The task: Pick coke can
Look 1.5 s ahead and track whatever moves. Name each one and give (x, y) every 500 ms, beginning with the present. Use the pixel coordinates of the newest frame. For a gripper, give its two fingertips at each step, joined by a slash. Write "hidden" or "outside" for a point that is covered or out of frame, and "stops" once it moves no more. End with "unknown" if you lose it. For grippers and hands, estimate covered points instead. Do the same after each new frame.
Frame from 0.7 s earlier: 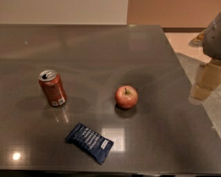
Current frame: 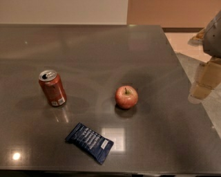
robot gripper: (189, 43)/(193, 101) (177, 40)/(185, 99) (169, 57)/(180, 116) (164, 72)/(176, 130)

